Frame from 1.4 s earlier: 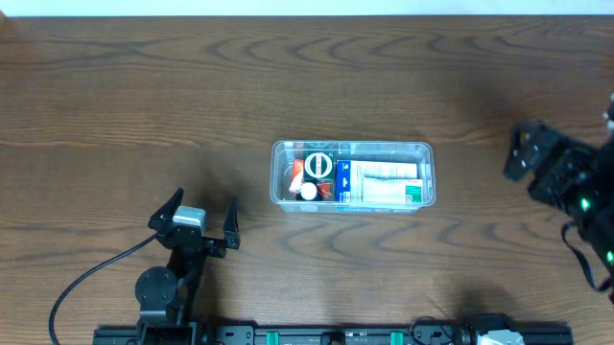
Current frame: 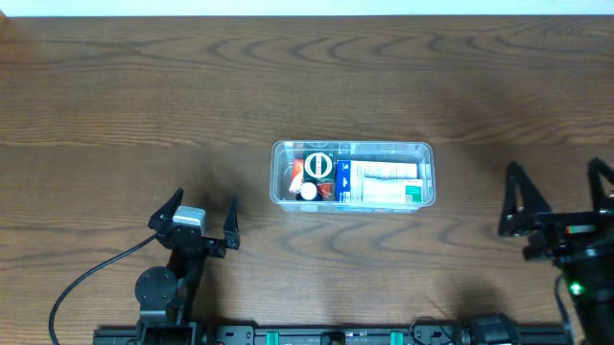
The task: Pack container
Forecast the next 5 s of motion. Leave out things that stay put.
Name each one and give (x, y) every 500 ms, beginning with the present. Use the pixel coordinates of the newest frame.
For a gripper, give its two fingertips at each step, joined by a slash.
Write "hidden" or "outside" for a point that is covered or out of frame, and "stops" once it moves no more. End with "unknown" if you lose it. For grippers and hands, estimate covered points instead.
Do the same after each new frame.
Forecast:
robot's right gripper: (511, 160)/(587, 157) (480, 162)/(547, 156) (462, 181)/(521, 175) (456, 182)/(512, 178) (453, 182)/(507, 180) (444, 188)/(496, 187) (441, 192)/(492, 191) stops

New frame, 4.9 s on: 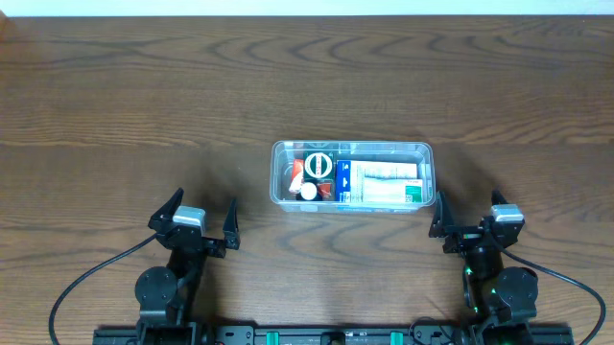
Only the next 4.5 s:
robot's right gripper: (442, 192)/(493, 191) (441, 193)/(494, 190) (443, 193)/(497, 190) (454, 191)/(508, 192) stops

